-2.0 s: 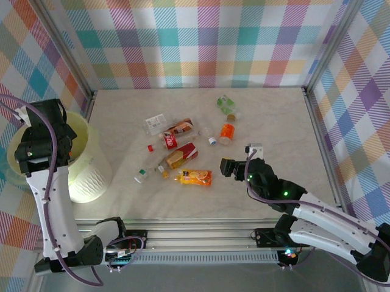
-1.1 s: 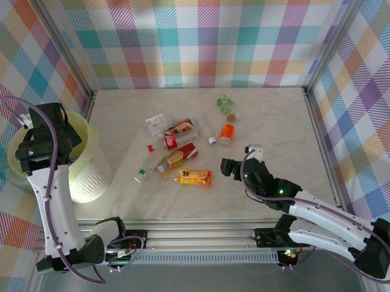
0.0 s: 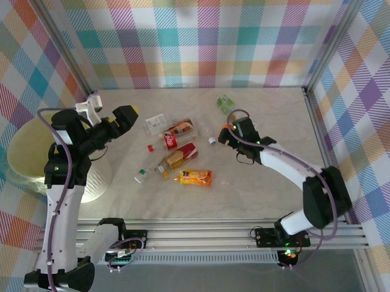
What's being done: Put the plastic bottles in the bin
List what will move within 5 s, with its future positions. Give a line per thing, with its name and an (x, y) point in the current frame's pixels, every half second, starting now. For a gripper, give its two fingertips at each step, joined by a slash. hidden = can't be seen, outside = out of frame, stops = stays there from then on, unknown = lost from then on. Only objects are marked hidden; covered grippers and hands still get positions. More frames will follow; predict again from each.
small bottle with orange label: (228, 130) (228, 130) hidden hidden hidden (223, 139) (222, 137) (220, 136) (215, 138) (202, 134) (147, 127)
robot's left gripper: (125, 119)/(137, 109) (131, 124)/(144, 114) (131, 124)/(145, 115) (146, 127)/(159, 119) (179, 131)/(195, 123) (205, 129)/(222, 121) (211, 133)/(232, 127) (216, 139)/(231, 136) (214, 144)/(225, 141) (197, 133)/(209, 130) (150, 115)/(163, 111)
robot's right gripper: (225, 136)/(244, 144) (218, 129)/(236, 136) (221, 133)/(235, 137) (226, 144)/(237, 145) (226, 151)/(236, 152) (219, 151)/(228, 150) (217, 149)/(226, 147) (215, 148)/(223, 146) (210, 152)/(221, 149) (206, 155)/(220, 147) (209, 149)/(226, 141)

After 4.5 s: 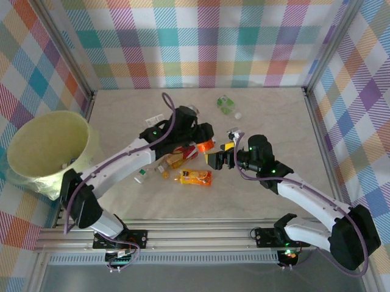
small bottle with orange label: (202, 134) (147, 127) (92, 120) (47, 116) (43, 126) (60, 141) (67, 161) hidden (65, 166) stops
robot's left gripper: (198, 134)/(209, 131) (151, 115)/(164, 111) (85, 113)/(100, 105) (44, 120)/(56, 107) (34, 139)/(36, 125) (40, 140)/(40, 120) (44, 135)/(46, 111) (72, 108)/(86, 87) (132, 104)/(149, 93) (148, 111)/(167, 103) (141, 116)/(161, 110)
robot's right gripper: (206, 155)/(220, 147) (209, 149)/(225, 141) (209, 148)/(226, 141) (208, 144)/(225, 137) (210, 144)/(227, 137) (210, 144)/(228, 137) (211, 144)/(228, 138) (217, 141)/(236, 139) (228, 141)/(248, 145) (228, 126)/(248, 128) (228, 114)/(245, 111)

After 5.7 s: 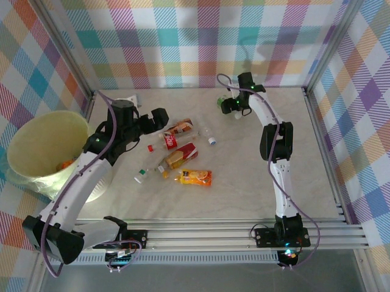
clear bottle with green label: (229, 107) (230, 109) (235, 123) (238, 137) (234, 142) (222, 143) (211, 144) (206, 146) (204, 147) (195, 145) (170, 131)
robot's left gripper: (144, 121)/(164, 114) (145, 121)/(166, 114) (152, 121)/(171, 115) (159, 131)/(176, 123) (176, 139)/(191, 131) (196, 147)/(211, 138) (198, 139)/(214, 131) (199, 143)/(211, 137) (199, 142)/(210, 137) (191, 139)/(202, 134) (165, 126)/(175, 120)
robot's right gripper: (225, 110)/(238, 106) (229, 113)/(238, 110) (234, 126)/(243, 125) (238, 140)/(247, 140) (234, 149)/(242, 150) (222, 145)/(228, 146) (211, 149)/(217, 148) (208, 151)/(214, 148) (204, 154)/(214, 149) (211, 150)/(225, 144) (221, 145)/(239, 140)

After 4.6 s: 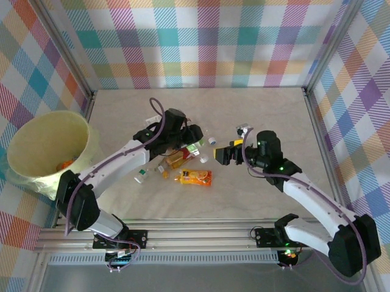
clear bottle with green label: (193, 145) (165, 128) (122, 128) (77, 132) (31, 137) (43, 140) (55, 145) (65, 151) hidden hidden hidden
robot's left gripper: (188, 138)/(199, 133) (158, 121)/(169, 115) (113, 102)/(128, 97) (49, 100)/(67, 90) (11, 139)/(21, 124) (25, 144)/(27, 127) (24, 143)/(27, 118) (47, 124)/(56, 98) (99, 109)/(113, 91) (131, 111)/(146, 100) (129, 114)/(145, 104)
robot's right gripper: (214, 150)/(229, 144) (222, 144)/(240, 139) (222, 143)/(240, 139) (221, 144)/(239, 140) (221, 143)/(240, 140) (222, 142)/(240, 139) (223, 142)/(242, 139) (225, 143)/(244, 142) (219, 155)/(235, 149) (205, 172)/(217, 160) (194, 185)/(203, 167)

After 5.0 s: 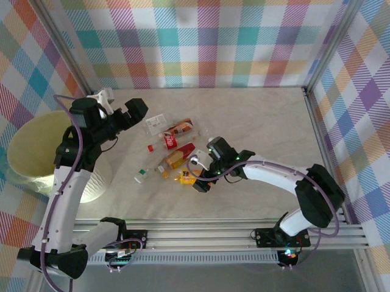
orange juice bottle with yellow cap: (188, 177) (188, 179) (187, 180) (184, 171) (185, 148) (191, 134) (191, 134) (188, 135) (182, 135) (168, 134) (126, 126)
robot's left gripper: (129, 114)/(145, 104) (128, 117)/(145, 106) (128, 117)/(145, 106) (127, 117)/(145, 107) (139, 122)/(154, 111) (164, 123)/(182, 117) (185, 127)/(199, 124) (187, 126)/(198, 123) (181, 122)/(192, 120) (160, 118)/(173, 115) (110, 110)/(124, 105)
robot's right gripper: (194, 185)/(203, 167) (195, 193)/(200, 175) (196, 191)/(198, 178) (192, 180)/(195, 169) (187, 162)/(194, 153) (191, 147)/(199, 141) (189, 150)/(196, 144) (188, 152)/(198, 143) (189, 158)/(204, 142) (193, 156)/(209, 139) (196, 152)/(213, 137)

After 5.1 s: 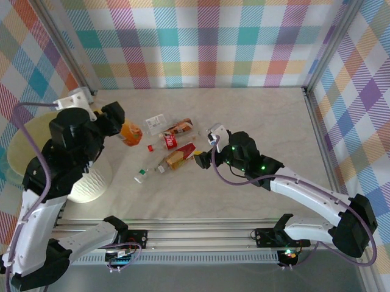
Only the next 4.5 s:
orange juice bottle with yellow cap: (117, 125) (73, 123) (53, 136) hidden hidden hidden (56, 160) stops
robot's left gripper: (100, 110)/(116, 104) (50, 109)/(68, 99) (21, 125)/(38, 113) (29, 142)/(48, 127) (40, 138)/(64, 120) (72, 118)/(99, 106) (140, 112)/(166, 111) (171, 136)/(193, 137) (176, 149)/(196, 152) (183, 154)/(202, 161)
robot's right gripper: (195, 152)/(213, 136) (196, 152)/(213, 137) (195, 152)/(213, 137) (194, 151)/(211, 136) (195, 149)/(213, 136) (201, 144)/(222, 135) (207, 142)/(228, 136) (214, 142)/(236, 140) (215, 144)/(237, 142) (215, 145)/(237, 143)

